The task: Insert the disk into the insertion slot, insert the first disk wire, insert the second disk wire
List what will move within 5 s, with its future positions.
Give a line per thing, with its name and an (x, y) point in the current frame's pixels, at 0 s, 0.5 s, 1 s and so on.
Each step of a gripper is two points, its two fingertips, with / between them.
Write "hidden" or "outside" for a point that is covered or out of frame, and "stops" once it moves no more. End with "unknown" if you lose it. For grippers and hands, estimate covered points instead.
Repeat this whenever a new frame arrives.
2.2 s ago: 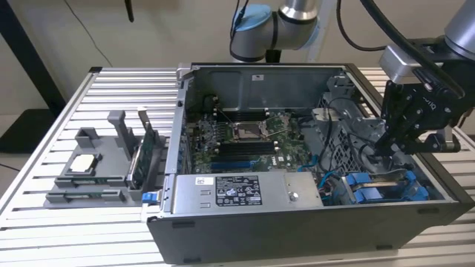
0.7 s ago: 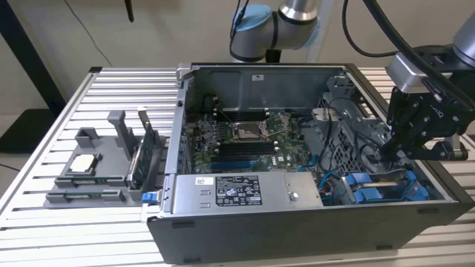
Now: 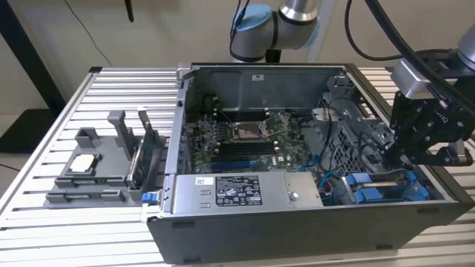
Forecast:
gripper: (390, 158)/(393, 163) (392, 161)/(395, 166) (392, 163)/(394, 168) (393, 164)/(396, 169) (394, 165)/(397, 170) (394, 166)/(397, 171) (394, 168)/(397, 173) (392, 170)/(395, 175) (391, 171)/(394, 176) (392, 167)/(397, 176) (396, 162)/(401, 171)

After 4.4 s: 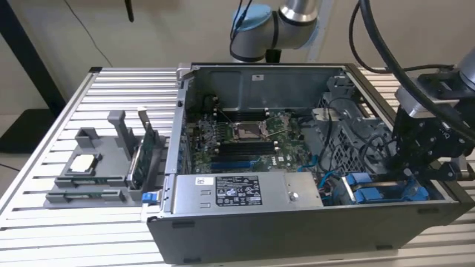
gripper: (391, 167)/(396, 176) (395, 163)/(400, 172) (398, 159)/(403, 168) (400, 156)/(405, 165) (402, 153)/(408, 162) (404, 150)/(410, 159) (404, 148)/(410, 157) (402, 145)/(408, 154) (402, 144)/(407, 153) (404, 144)/(410, 153) (407, 144)/(413, 153)

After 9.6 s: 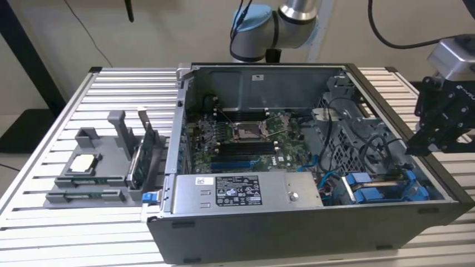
thin black disk data cable: (381, 145) (381, 145) (381, 145) (381, 145) (381, 145) (381, 145) (381, 145) (381, 144) (379, 141) (377, 138) (372, 137)
gripper: (413, 145)/(419, 154) (412, 145)/(418, 154) (411, 145)/(417, 154) (413, 147)/(416, 152) (413, 148)/(415, 152) (413, 148)/(415, 152) (413, 148)/(415, 151) (412, 148)/(414, 151) (410, 144)/(412, 147) (406, 140)/(408, 144) (397, 139)/(399, 143)

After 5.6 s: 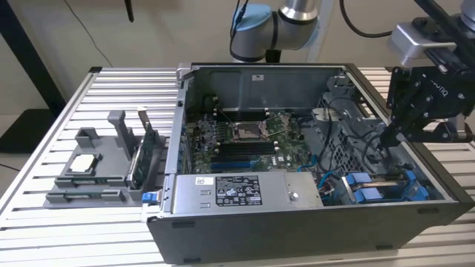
thin black disk data cable: (366, 136) (365, 137) (365, 138) (364, 139) (364, 139) (363, 141) (362, 143) stops
gripper: (387, 140)/(389, 143) (386, 140)/(388, 143) (386, 140)/(388, 143) (386, 140)/(388, 144) (384, 143)/(386, 146) (382, 146)/(384, 150) (381, 149)/(382, 153) (380, 151)/(382, 154) stops

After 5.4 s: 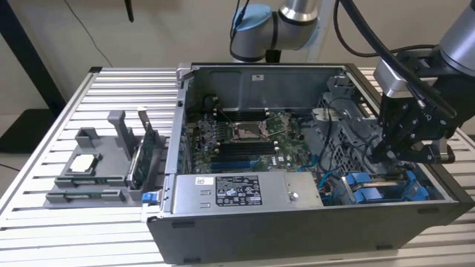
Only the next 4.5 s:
thin black disk data cable: (361, 146) (363, 149) (364, 151) stops
gripper: (379, 155)/(381, 158) (382, 159)/(384, 162) (386, 166)/(388, 169) (388, 168)/(390, 172) (388, 169)/(390, 172) (388, 170)/(390, 173) (388, 171)/(390, 174) (385, 169)/(387, 172) stops

